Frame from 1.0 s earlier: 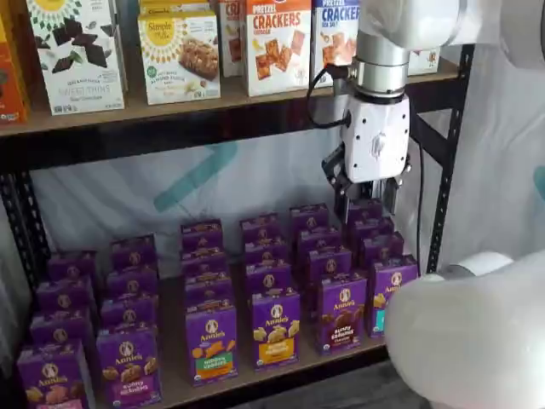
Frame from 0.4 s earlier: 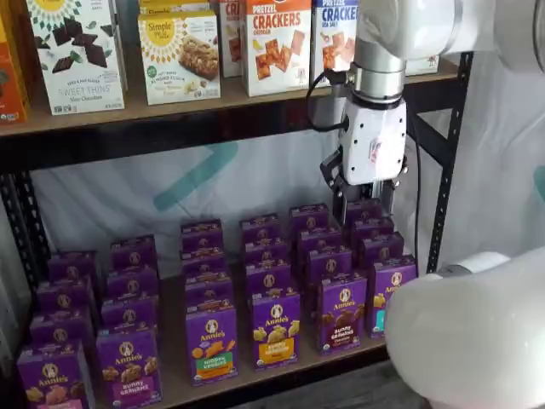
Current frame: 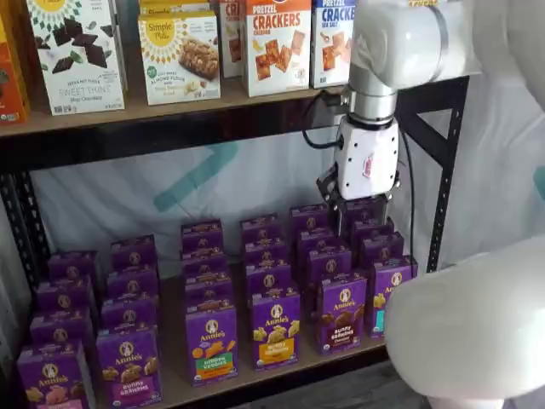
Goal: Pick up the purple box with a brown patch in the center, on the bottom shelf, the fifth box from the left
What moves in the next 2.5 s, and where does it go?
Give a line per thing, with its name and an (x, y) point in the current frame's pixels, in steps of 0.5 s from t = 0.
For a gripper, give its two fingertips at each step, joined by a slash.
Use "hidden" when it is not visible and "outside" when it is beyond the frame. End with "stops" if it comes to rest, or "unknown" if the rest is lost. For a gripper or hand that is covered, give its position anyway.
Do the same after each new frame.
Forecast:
white gripper with black fingers: (337, 237)/(382, 227) (333, 260)/(376, 251) (332, 282)/(371, 273) (331, 286)/(369, 277) (330, 289)/(366, 281) (329, 293)/(364, 285)

